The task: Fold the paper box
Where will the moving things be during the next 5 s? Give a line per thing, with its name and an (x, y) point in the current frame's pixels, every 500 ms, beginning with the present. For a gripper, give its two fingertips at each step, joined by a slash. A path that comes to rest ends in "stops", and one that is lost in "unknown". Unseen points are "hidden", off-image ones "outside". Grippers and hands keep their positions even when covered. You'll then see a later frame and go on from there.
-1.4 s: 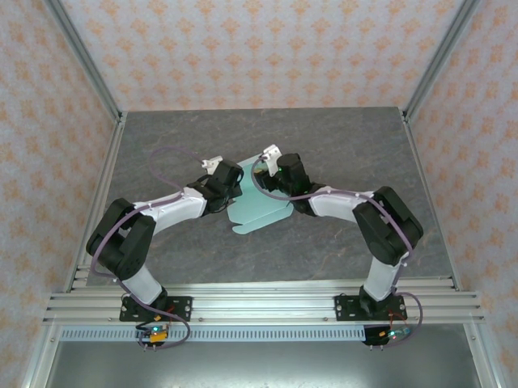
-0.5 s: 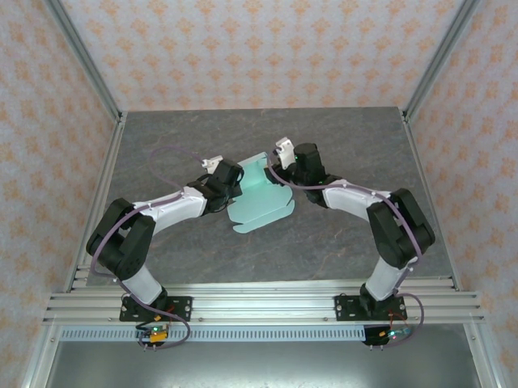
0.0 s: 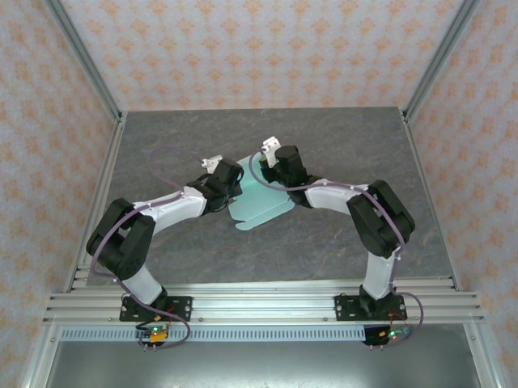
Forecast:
mint green paper box: (260, 189) (260, 189) (260, 189) (260, 187) (259, 185) (259, 185) (259, 185) (261, 189) (265, 196) stops
robot's left gripper: (228, 184)/(229, 184) (228, 183)/(230, 182) (229, 181)/(231, 181) (229, 181)/(231, 180) (227, 182)/(229, 181) (230, 178)/(231, 178) (230, 177)/(231, 177) (226, 173)/(227, 173) (243, 174)/(244, 174) (243, 179)/(244, 179) (242, 180)/(244, 180)
robot's right gripper: (264, 159)/(267, 157) (265, 158)/(273, 155) (267, 164)/(283, 155) (268, 165)/(278, 159) (269, 160)/(271, 159) (268, 160)/(279, 156) (280, 161)/(293, 153) (299, 137)/(319, 142) (293, 157)/(310, 171) (289, 171)/(304, 181) (291, 174)/(306, 183)

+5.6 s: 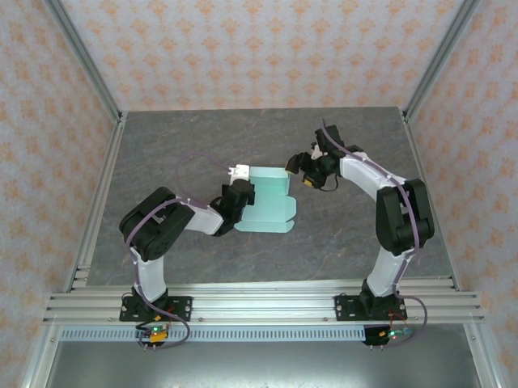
mint green paper box: (266, 199) (268, 202) (270, 203) (274, 205) (272, 204) (269, 189) (266, 186) (263, 183) (260, 179) (256, 179) (255, 178)
robot's left gripper: (243, 179)/(244, 179) (243, 183)/(244, 183) (249, 185)/(250, 186) (254, 181)/(255, 181) (251, 181)/(255, 181) (228, 170)/(248, 174) (234, 157)/(257, 167) (251, 152)/(262, 162) (255, 155)/(256, 157) stops
robot's right gripper: (288, 171)/(303, 181) (288, 162)/(307, 168) (296, 200)/(309, 178) (295, 204)/(300, 187) (293, 198)/(296, 188) (292, 188)/(297, 179) (290, 180)/(297, 173) (290, 187)/(297, 182) (283, 191)/(290, 185) (275, 190)/(284, 185) (275, 189)/(284, 185)

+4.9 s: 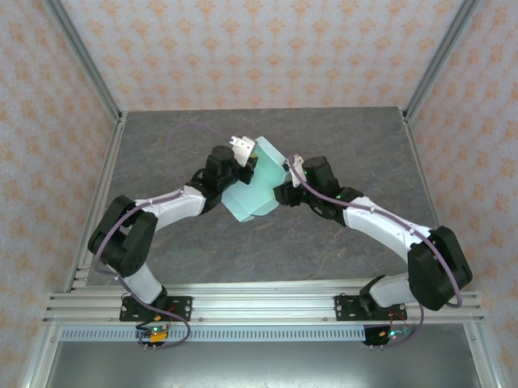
mint green paper box: (256, 178) (254, 177) (253, 176) (249, 179) (245, 181) (242, 181) (242, 178) (247, 173) (252, 167) (252, 168) (250, 181)
robot's left gripper: (254, 155)/(255, 156) (253, 152)/(258, 155) (255, 153)/(255, 153) (248, 153)/(253, 155) (243, 147)/(249, 149) (243, 148)/(244, 149) (234, 147)/(251, 152) (217, 141)/(243, 142) (203, 179)/(228, 168) (223, 178)/(235, 173) (229, 165)/(229, 165)
robot's right gripper: (275, 189)/(284, 185) (274, 191)/(283, 186) (274, 190)/(283, 186) (266, 194)/(276, 189) (263, 196)/(272, 189) (261, 194)/(270, 188) (260, 191)/(269, 186) (263, 192)/(272, 190) (265, 185)/(273, 187) (261, 186)/(270, 188) (254, 189)/(271, 191)

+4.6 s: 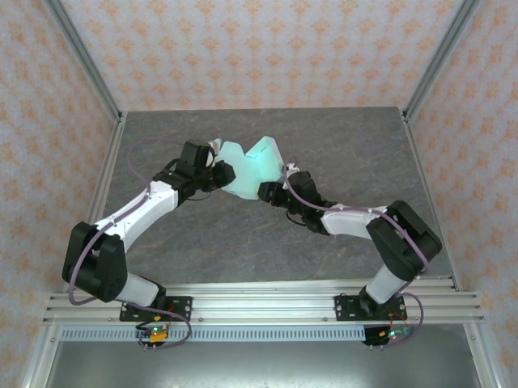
mint green paper box: (252, 168) (249, 184) (246, 200) (248, 202) (249, 202) (251, 202) (252, 201) (252, 200) (251, 199) (248, 195) (270, 176)
robot's left gripper: (230, 176)/(233, 174) (227, 164)/(228, 164) (232, 180)/(244, 186) (198, 163)/(224, 163) (196, 185)/(214, 175) (208, 189)/(223, 181) (216, 186)/(233, 180) (213, 192)/(234, 186) (213, 196)/(230, 188) (177, 184)/(195, 168) (209, 207)/(227, 195)
robot's right gripper: (259, 187)/(269, 189) (263, 192)/(281, 190) (278, 184)/(292, 176) (273, 196)/(282, 185) (269, 202)/(272, 192) (272, 201)/(274, 193) (268, 196)/(270, 188) (270, 196)/(271, 192) (271, 194)/(272, 191) (273, 191)/(274, 188) (299, 184)/(301, 183)

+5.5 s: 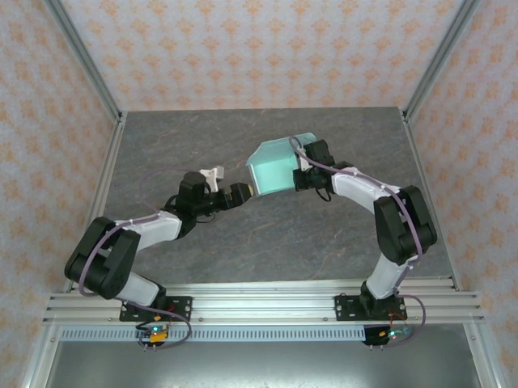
mint green paper box: (279, 165) (272, 161) (271, 160) (274, 156) (275, 150) (275, 143) (275, 137) (275, 136) (274, 140) (276, 142) (272, 155)
robot's left gripper: (236, 197)/(252, 191) (249, 178)/(258, 176) (251, 176)/(256, 175) (251, 179)/(257, 177) (253, 169)/(258, 165) (257, 165)/(260, 159) (260, 160)/(262, 153) (260, 160)/(262, 153) (259, 164)/(261, 158) (259, 166)/(261, 159) (256, 177)/(260, 172)
robot's right gripper: (298, 179)/(299, 178) (285, 175)/(287, 174) (284, 173)/(289, 172) (286, 161)/(293, 160) (301, 151)/(307, 160) (301, 135)/(295, 152) (297, 135)/(292, 147) (295, 132)/(290, 143) (290, 140)/(289, 149) (290, 143)/(291, 152) (304, 148)/(307, 161)

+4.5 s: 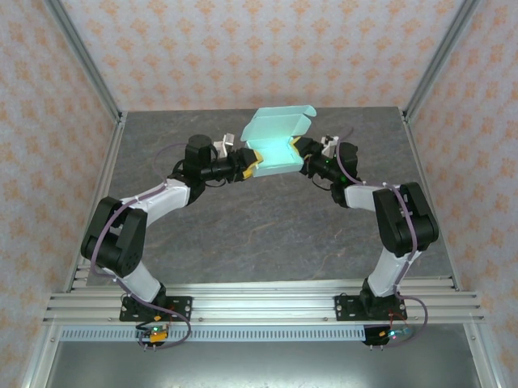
mint green paper box: (276, 142) (272, 155) (268, 167) (266, 172) (265, 172) (265, 173) (260, 175) (258, 173) (256, 170) stops
robot's left gripper: (259, 166)/(262, 159) (255, 178)/(260, 173) (249, 191)/(259, 184) (234, 178)/(249, 173) (228, 162)/(247, 162) (230, 164)/(240, 164) (232, 165)/(237, 165) (220, 166)/(239, 167) (212, 150)/(234, 151) (222, 142)/(239, 143) (229, 145)/(238, 145)
robot's right gripper: (290, 143)/(291, 153) (305, 149)/(309, 162) (310, 166)/(323, 170) (295, 158)/(309, 154) (289, 159)/(303, 155) (284, 155)/(293, 152) (278, 164)/(285, 163) (278, 164)/(284, 164) (276, 163)/(287, 163) (274, 152)/(285, 152) (274, 152)/(281, 153)

